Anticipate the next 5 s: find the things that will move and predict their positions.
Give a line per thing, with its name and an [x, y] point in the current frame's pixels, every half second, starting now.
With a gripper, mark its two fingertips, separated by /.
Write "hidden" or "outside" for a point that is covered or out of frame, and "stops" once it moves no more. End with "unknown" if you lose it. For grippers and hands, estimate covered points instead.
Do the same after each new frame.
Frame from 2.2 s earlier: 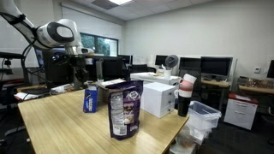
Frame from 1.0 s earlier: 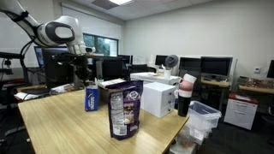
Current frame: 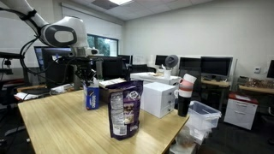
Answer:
gripper: [88, 86]/[88, 86] [92, 85]/[92, 85] [93, 84]/[93, 84] [93, 84]/[93, 84] [98, 82]/[98, 82] [100, 82]/[99, 82] [98, 83]/[98, 83] [95, 85]/[94, 85] [89, 86]/[89, 86] [95, 82]/[94, 83] [103, 82]/[103, 82]

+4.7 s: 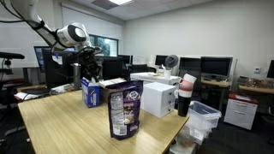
gripper: [98, 82]/[98, 82] [105, 82]/[104, 82] [105, 83]/[104, 83] [103, 82]/[102, 83] [95, 82]/[94, 82] [85, 74]/[85, 74] [81, 75]/[80, 75] [82, 91]/[78, 92] [82, 94]/[77, 92] [83, 85]/[75, 83] [75, 73]/[66, 74]

